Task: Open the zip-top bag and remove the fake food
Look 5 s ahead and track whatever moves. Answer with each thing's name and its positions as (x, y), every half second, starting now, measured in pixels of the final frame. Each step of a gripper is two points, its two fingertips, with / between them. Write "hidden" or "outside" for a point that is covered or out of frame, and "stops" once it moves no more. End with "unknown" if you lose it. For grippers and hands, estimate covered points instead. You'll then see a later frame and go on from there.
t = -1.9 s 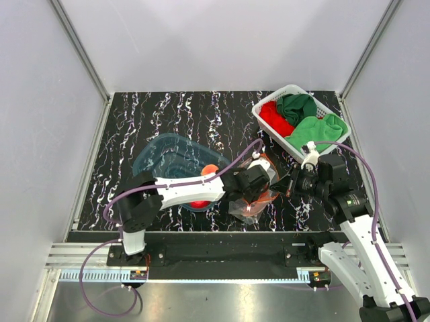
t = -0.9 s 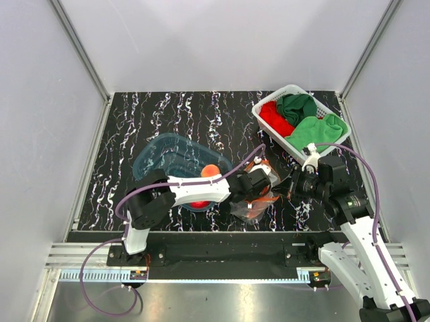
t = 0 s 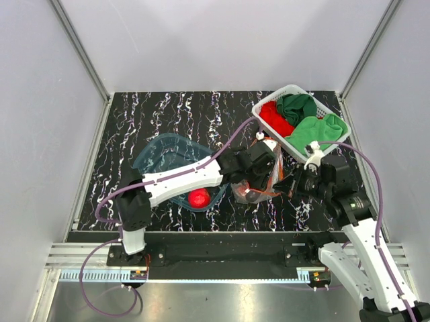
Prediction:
clear zip-top bag with orange zipper: (259, 172) (258, 186) (258, 178) (260, 171) (262, 163) (260, 153) (260, 154) (268, 160) (266, 159) (260, 156) (243, 168)
purple toy eggplant: hidden (270, 178) (268, 173) hidden hidden hidden hidden (278, 157) (276, 150) (272, 145) (254, 154)
toy watermelon slice: (250, 188) (245, 204) (246, 193) (252, 187) (260, 179) (256, 172) (251, 173) (259, 179) (256, 179) (261, 174) (267, 175)
robot's left gripper: (255, 182)/(264, 186) (246, 191)/(254, 196) (249, 181)/(257, 187) (248, 177)/(257, 182) (253, 163)/(263, 166) (258, 153)/(269, 154) (266, 160)/(277, 159) (273, 162)/(282, 165) (266, 157)/(277, 157) (267, 152)/(277, 150) (263, 159)/(273, 158)
robot's right gripper: (275, 186)/(275, 186) (285, 181)/(285, 181) (279, 179)/(279, 179) (282, 174)/(282, 174) (276, 175)/(276, 175) (274, 174)/(274, 174) (282, 172)/(282, 172) (284, 176)/(284, 176) (285, 174)/(286, 174) (272, 179)/(279, 182) (269, 179)/(284, 183)

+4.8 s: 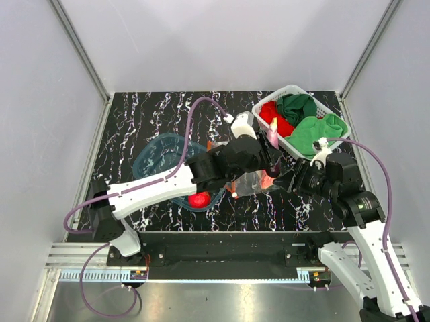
clear zip-top bag with orange zipper: (243, 168) (243, 168) (243, 168) (243, 168) (243, 168) (242, 174) (245, 183) (250, 190) (254, 194) (259, 198) (260, 195)
purple toy eggplant: (273, 148) (222, 166) (172, 184) (172, 184) hidden hidden (171, 182) stops
toy watermelon slice: (267, 175) (267, 175) (267, 175) (267, 175) (267, 175) (255, 184) (253, 198) (257, 205) (261, 206) (266, 207) (266, 199)
grey toy fish: (247, 172) (247, 172) (247, 172) (247, 172) (247, 172) (243, 177) (243, 187) hidden hidden hidden hidden
red toy apple: (199, 198) (199, 198) (199, 198) (201, 197) (206, 193) (207, 193) (207, 193) hidden hidden (207, 193) hidden
robot's left gripper: (270, 154)/(279, 153) (208, 161)/(218, 160) (170, 183)/(179, 180) (170, 184)/(189, 178) (214, 181)/(225, 180) (232, 178)/(234, 178) (249, 175)/(252, 174) (254, 194)/(257, 194) (252, 207)/(263, 207) (263, 206)/(268, 206) (265, 201)/(265, 201)
robot's right gripper: (274, 181)/(282, 183) (260, 173)/(277, 177) (241, 168)/(259, 167) (231, 177)/(251, 172) (236, 172)/(239, 172) (241, 172)/(241, 172) (247, 181)/(247, 181) (256, 185)/(256, 185) (262, 192)/(262, 192) (265, 198)/(265, 198) (268, 198)/(268, 198)

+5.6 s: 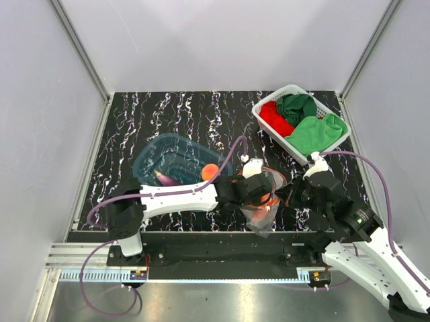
clear zip-top bag with orange zipper: (262, 199) (261, 196) (261, 193) (265, 192) (274, 191) (276, 192) (267, 195) (258, 198) (255, 201) (258, 204) (259, 204)
toy watermelon slice: (261, 205) (255, 189) (249, 174) (230, 168) (204, 168) (187, 167) (188, 164) (189, 160) stops
grey toy fish: hidden hidden (261, 195) (265, 194) (272, 194) (274, 194) (267, 196) (260, 198) (257, 201) (259, 203) (259, 204)
robot's left gripper: (258, 202)/(258, 202) (260, 179)/(260, 179) (251, 178)/(251, 178) (198, 163)/(198, 163) (179, 170)/(179, 170) (176, 174)/(189, 160) (214, 169)/(226, 165) (252, 180)/(256, 180) (258, 192)/(260, 192) (257, 201)/(259, 201) (264, 202)/(267, 203)
robot's right gripper: (277, 192)/(277, 192) (266, 197)/(266, 197) (271, 196)/(271, 196) (281, 187)/(281, 187) (284, 185)/(284, 185) (282, 186)/(282, 186) (265, 189)/(265, 189) (260, 191)/(260, 191) (264, 197)/(264, 197) stops

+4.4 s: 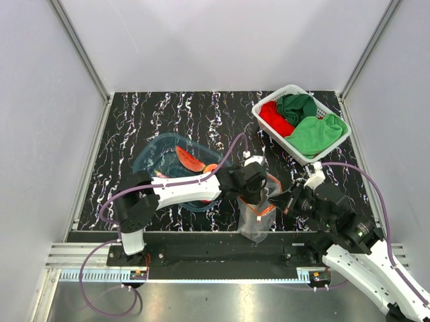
clear zip-top bag with orange zipper: (258, 204) (259, 204) (258, 206) (255, 205) (256, 204) (257, 204) (256, 197) (249, 195) (242, 195) (238, 197) (244, 192)
grey toy fish: (259, 203) (259, 204) (259, 205) (256, 205) (255, 204) (256, 203) (259, 192) (252, 190) (244, 189) (241, 190) (237, 186)
robot's left gripper: (256, 200)/(259, 201) (264, 202)/(267, 203) (254, 204)/(258, 205) (243, 199)/(258, 205) (245, 200)/(262, 206) (250, 201)/(253, 202) (256, 190)/(260, 192) (248, 192)/(253, 194) (250, 193)/(253, 195) (252, 196)/(254, 198) (246, 194)/(250, 196)
robot's right gripper: (269, 199)/(269, 199) (267, 198)/(267, 198) (267, 194)/(267, 194) (268, 196)/(268, 196) (271, 199)/(271, 199) (273, 199)/(273, 199) (275, 196)/(278, 196) (276, 177)/(296, 184) (265, 178)/(282, 185) (261, 181)/(268, 185) (275, 188)/(275, 188)

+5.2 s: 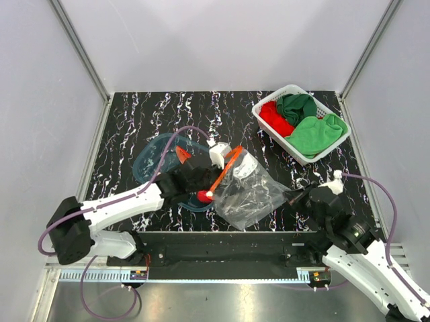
clear zip-top bag with orange zipper: (248, 189) (246, 189) (256, 195) (255, 195) (257, 189) (257, 200) (265, 200) (273, 194) (279, 190) (281, 188) (280, 186)
grey toy fish: (235, 184) (238, 178) (251, 184) (258, 187) (262, 189) (261, 185) (266, 163) (234, 136) (190, 152) (181, 168) (185, 170)
robot's left gripper: (239, 188)/(243, 189) (238, 172)/(243, 173) (252, 179)/(258, 181) (254, 178)/(260, 181) (257, 187)/(262, 191) (258, 186)/(264, 190) (263, 162)/(269, 165) (245, 128)/(252, 129) (177, 148)/(182, 144) (171, 168)/(174, 164) (167, 169)/(181, 151)
robot's right gripper: (285, 192)/(285, 192) (287, 191)/(297, 199) (264, 170)/(284, 174) (264, 179)/(272, 180) (273, 172)/(273, 172) (276, 177)/(276, 177) (274, 185)/(274, 185) (287, 184)/(287, 184) (297, 182)/(297, 182) (298, 180)/(298, 180) (285, 174)/(295, 175)

